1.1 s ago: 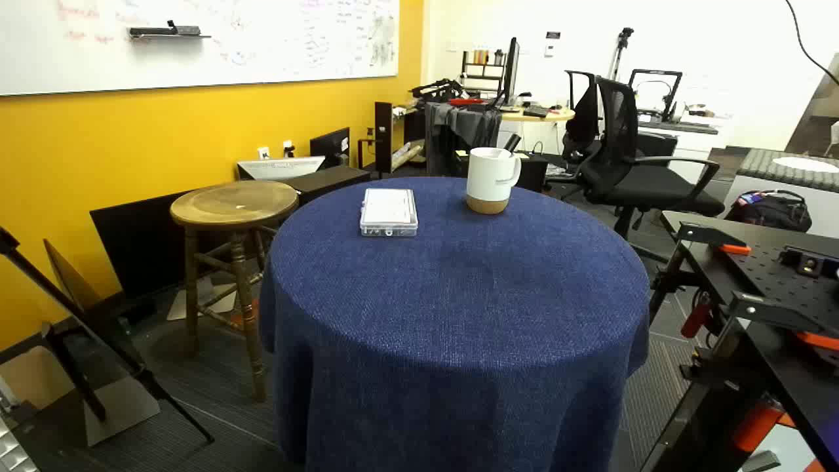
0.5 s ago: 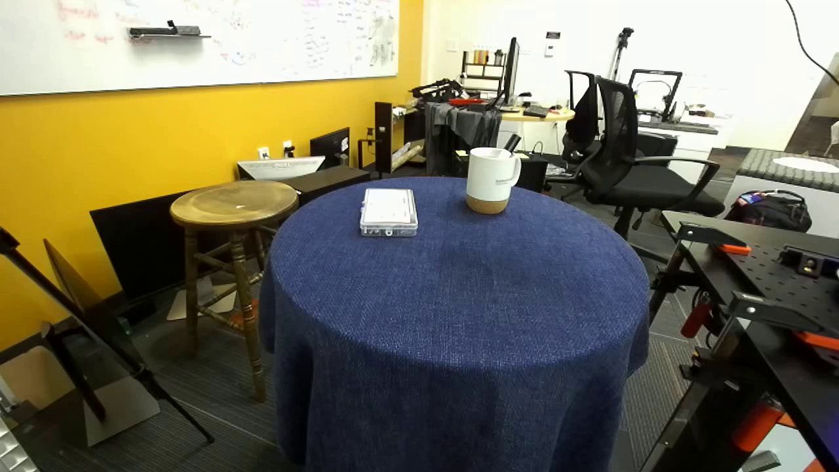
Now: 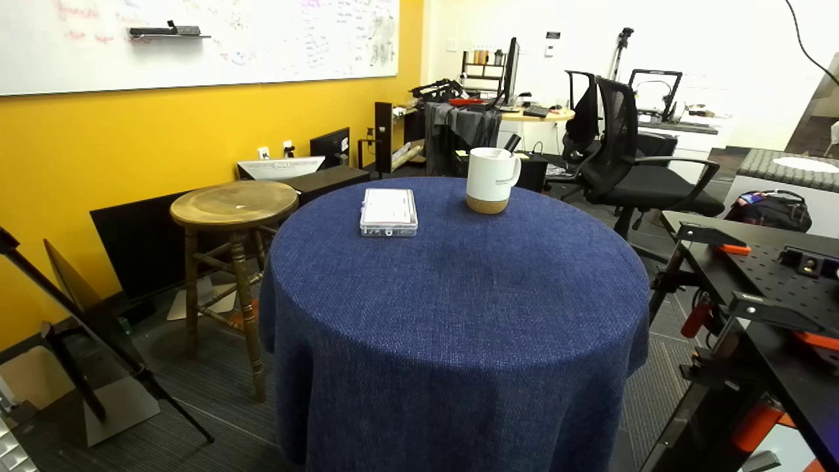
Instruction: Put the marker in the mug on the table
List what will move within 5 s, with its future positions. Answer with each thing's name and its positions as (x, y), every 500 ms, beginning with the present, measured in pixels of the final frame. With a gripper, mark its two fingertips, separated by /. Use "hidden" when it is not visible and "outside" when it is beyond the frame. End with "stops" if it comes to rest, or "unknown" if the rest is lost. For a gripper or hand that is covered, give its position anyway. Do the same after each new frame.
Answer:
gripper: outside outside (524, 22)/(535, 24) (522, 32)/(533, 35) (510, 43)/(522, 47) (514, 72)/(525, 76) (508, 102)/(517, 106) (513, 123)/(522, 127) (515, 137)/(522, 141) (508, 144)/(514, 148) (507, 147)/(508, 148)

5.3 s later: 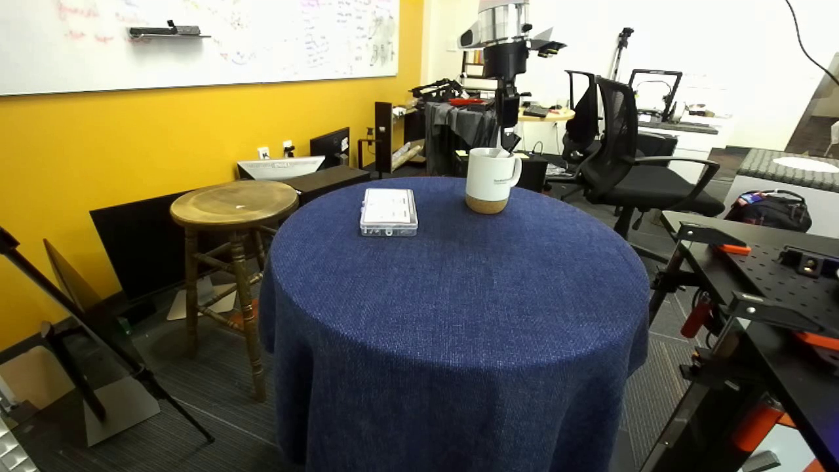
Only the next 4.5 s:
white marker with black cap: (494, 168) (497, 149) (527, 98) (515, 64) (481, 89) (472, 132) (455, 175) (426, 222) (405, 252) (408, 292)
gripper: (507, 147)/(508, 148) (509, 128)/(511, 130) (540, 79)/(544, 79) (531, 39)/(534, 39) (494, 64)/(499, 65) (482, 103)/(490, 104) (467, 139)/(477, 141) (437, 188)/(448, 192) (421, 211)/(430, 216) (416, 203)/(442, 217)

